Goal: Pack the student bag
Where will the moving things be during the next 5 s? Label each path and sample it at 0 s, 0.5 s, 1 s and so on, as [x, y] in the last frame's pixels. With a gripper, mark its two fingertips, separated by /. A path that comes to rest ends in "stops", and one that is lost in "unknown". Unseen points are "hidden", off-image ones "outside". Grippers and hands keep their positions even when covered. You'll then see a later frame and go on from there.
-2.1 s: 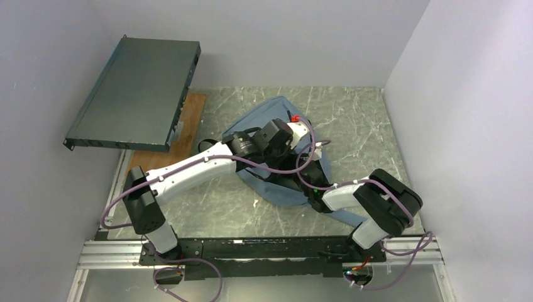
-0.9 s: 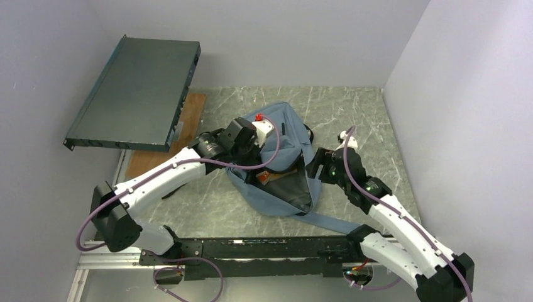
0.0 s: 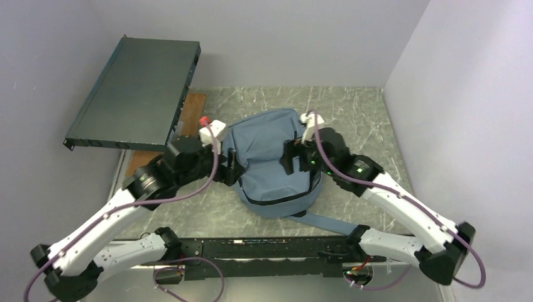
robot's left gripper: [227, 159]/[246, 169] [214, 187]/[233, 190] [213, 195]/[232, 196] [212, 196]/[231, 197] [212, 197]/[232, 198] [215, 198]/[234, 199] [214, 198]/[234, 198] [216, 201]/[236, 198] [211, 202]/[229, 192] [218, 185]/[235, 173] [230, 184]/[238, 179]
robot's right gripper: [280, 160]/[302, 152] [244, 183]/[256, 176] [240, 182]/[245, 180] [237, 182]/[241, 180] [235, 176]/[242, 173] [241, 174]/[244, 173] [238, 178]/[242, 177] [232, 182]/[237, 181] [235, 183]/[235, 183] [234, 190]/[234, 190] [237, 194]/[237, 194]

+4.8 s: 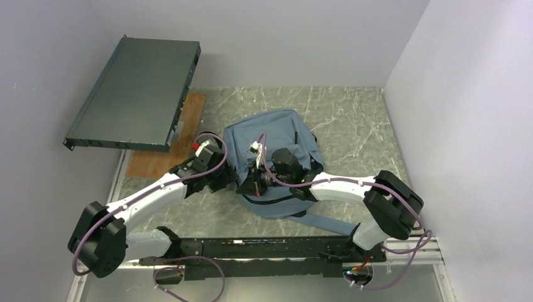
blue backpack: [272, 164] [272, 164] [265, 165] [261, 166] [257, 166] [256, 167] [255, 167] [253, 167] stops
robot's left gripper: [226, 185]/[238, 177] [234, 179]/[234, 179] [221, 173]/[221, 173] [211, 176]/[220, 174] [219, 189]/[229, 185] [225, 204]/[234, 194] [220, 212]/[231, 199] [223, 202]/[223, 202] [211, 196]/[211, 196] [219, 191]/[232, 195] [261, 187]/[274, 200]
robot's right gripper: [236, 191]/[236, 191] [235, 197]/[235, 197] [240, 203]/[240, 203] [250, 200]/[250, 200] [247, 199]/[247, 199] [246, 202]/[246, 202] [245, 200]/[245, 200] [260, 195]/[260, 195] [297, 178]/[297, 178] [284, 181]/[284, 181] [284, 178]/[284, 178]

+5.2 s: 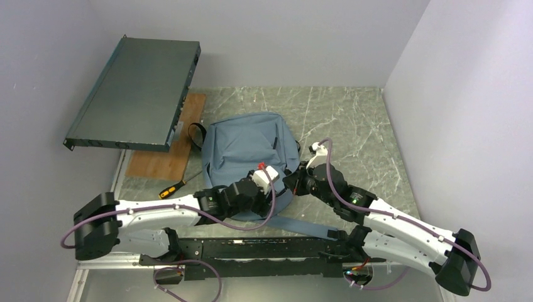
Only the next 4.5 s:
robot's left gripper: [263, 190]/[275, 201] [266, 198]/[266, 198] [260, 207]/[260, 207] [261, 209]/[261, 209] [261, 208]/[261, 208] [260, 208]/[260, 208] [264, 204]/[264, 204] [265, 203]/[266, 204] [265, 172]/[282, 191] [173, 123]/[200, 140]
robot's right gripper: [284, 178]/[284, 178] [298, 176]/[298, 176] [309, 150]/[309, 150] [289, 172]/[305, 175] [284, 196]/[295, 195] [285, 196]/[286, 196] [298, 173]/[298, 173] [298, 163]/[299, 163] [314, 137]/[341, 136] [361, 114]/[392, 119]

